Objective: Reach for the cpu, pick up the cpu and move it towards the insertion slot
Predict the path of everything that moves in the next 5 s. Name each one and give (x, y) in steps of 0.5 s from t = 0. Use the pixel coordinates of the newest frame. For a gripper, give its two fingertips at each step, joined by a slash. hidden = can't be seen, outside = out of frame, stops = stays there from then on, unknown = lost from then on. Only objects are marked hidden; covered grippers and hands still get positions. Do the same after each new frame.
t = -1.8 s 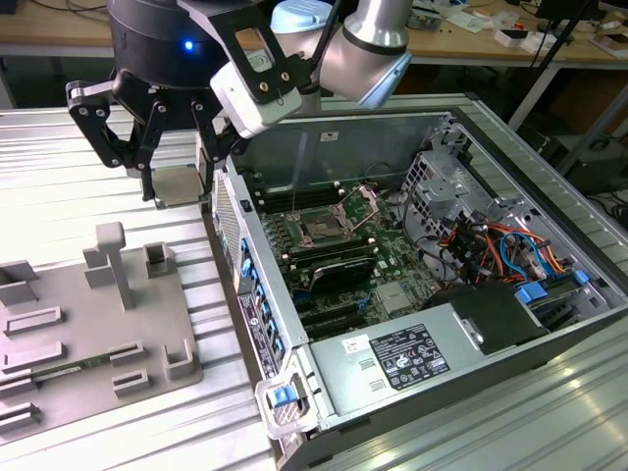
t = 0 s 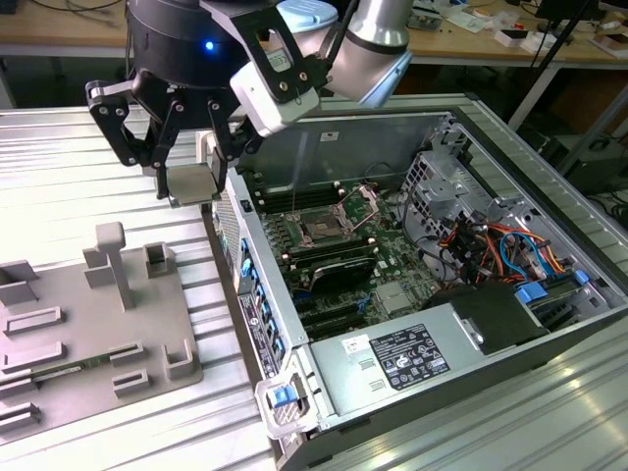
silver square CPU: (191, 184) (197, 184) (202, 184) (207, 183) (213, 183) (218, 182) (223, 181) (228, 180) (233, 179) (236, 179) (240, 178)
black two-finger gripper: (163, 197)/(220, 189) (169, 197)/(225, 189) (174, 196)/(230, 188) (180, 195)/(235, 187) (185, 194)/(240, 187) (191, 194)/(246, 186) (196, 193)/(251, 185) (202, 193)/(256, 184) (207, 192)/(261, 183) (210, 192)/(263, 183) (213, 191)/(266, 182)

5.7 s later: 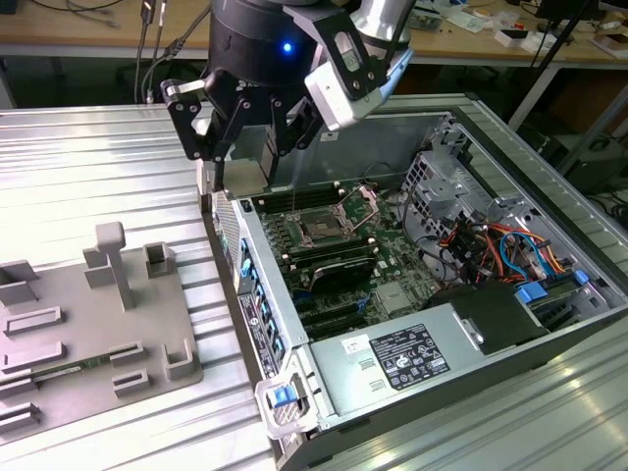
silver square CPU: (244, 178) (251, 176) (257, 174) (265, 171) (273, 169) (281, 167) (285, 165) (290, 164) (292, 162) (292, 162) (298, 160)
black two-finger gripper: (218, 190)/(270, 182) (225, 188)/(276, 180) (232, 186)/(282, 178) (240, 184)/(289, 176) (248, 182)/(297, 173) (257, 180)/(304, 171) (262, 178)/(308, 169) (267, 175)/(312, 167) (270, 174)/(315, 167) (270, 174)/(315, 167) (275, 171)/(320, 164)

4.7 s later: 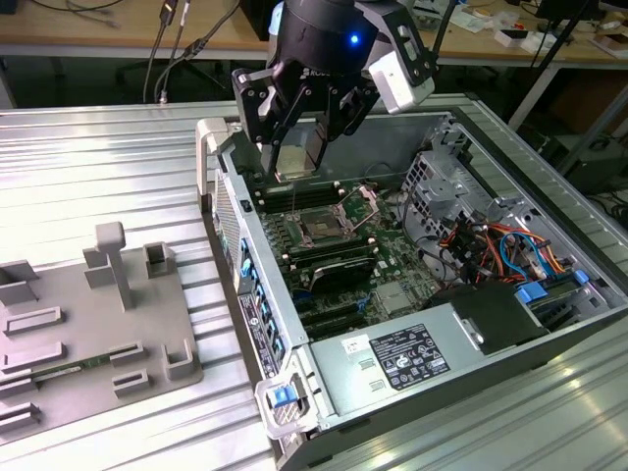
silver square CPU: (292, 162) (301, 158) (306, 155) (306, 154) (306, 153) (306, 153) (308, 153) (311, 152) (316, 150) (321, 150) (327, 149)
black two-finger gripper: (270, 174)/(315, 167) (279, 169)/(323, 163) (285, 165)/(328, 159) (285, 163)/(328, 158) (285, 162)/(328, 157) (285, 162)/(328, 157) (287, 161)/(330, 156) (289, 161)/(332, 156) (294, 160)/(337, 155) (300, 159)/(342, 154) (307, 158)/(348, 153)

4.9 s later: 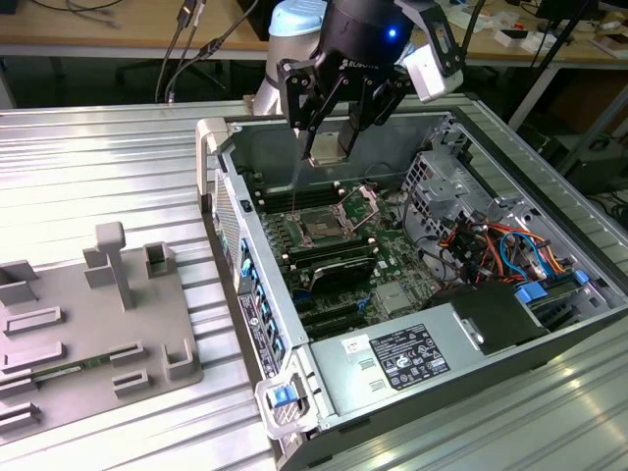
silver square CPU: (326, 149) (333, 148) (340, 148) (345, 147) (347, 147) (348, 146) (347, 145) (346, 143) (346, 140) (347, 135) (348, 133)
black two-finger gripper: (305, 158)/(346, 153) (312, 157)/(354, 152) (319, 156)/(361, 152) (324, 156)/(366, 151) (326, 155)/(367, 151) (327, 155)/(368, 150) (327, 153)/(367, 148) (326, 151)/(366, 146) (325, 148)/(366, 144) (327, 143)/(367, 139) (327, 141)/(368, 137)

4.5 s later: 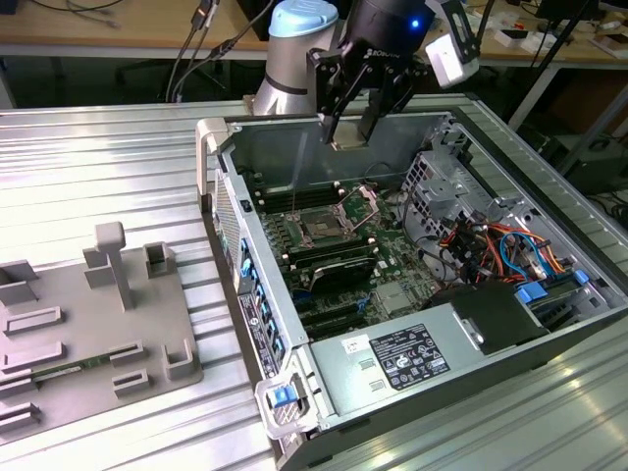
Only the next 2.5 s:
silver square CPU: (347, 135) (348, 133) (349, 130) (350, 127) stops
black two-finger gripper: (327, 143)/(367, 139) (327, 141)/(368, 137) (328, 138)/(368, 134) (329, 135)/(369, 131) stops

